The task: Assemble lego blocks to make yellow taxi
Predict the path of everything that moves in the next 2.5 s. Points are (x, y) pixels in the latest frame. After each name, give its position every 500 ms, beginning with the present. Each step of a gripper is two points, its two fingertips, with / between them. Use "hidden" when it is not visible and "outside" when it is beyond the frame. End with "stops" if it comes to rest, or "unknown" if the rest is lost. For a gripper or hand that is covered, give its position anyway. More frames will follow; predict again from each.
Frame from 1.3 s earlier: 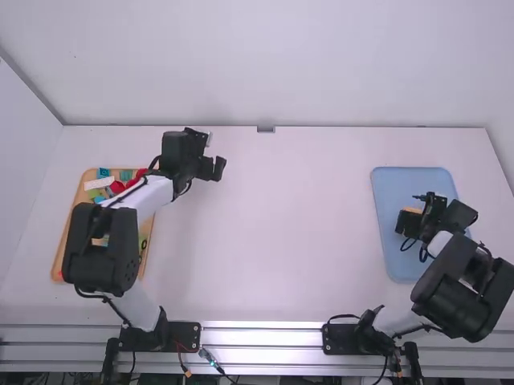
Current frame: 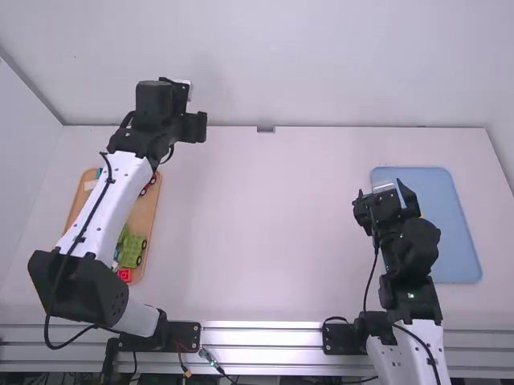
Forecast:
robot's left gripper: (176, 116)/(206, 120) (149, 112)/(172, 113) (147, 134)/(156, 134) (154, 177)/(154, 177) (159, 204)/(159, 204) (164, 218)/(164, 218)
robot's right gripper: (363, 189)/(398, 179) (362, 215)/(381, 213) (366, 221)/(373, 221) stops

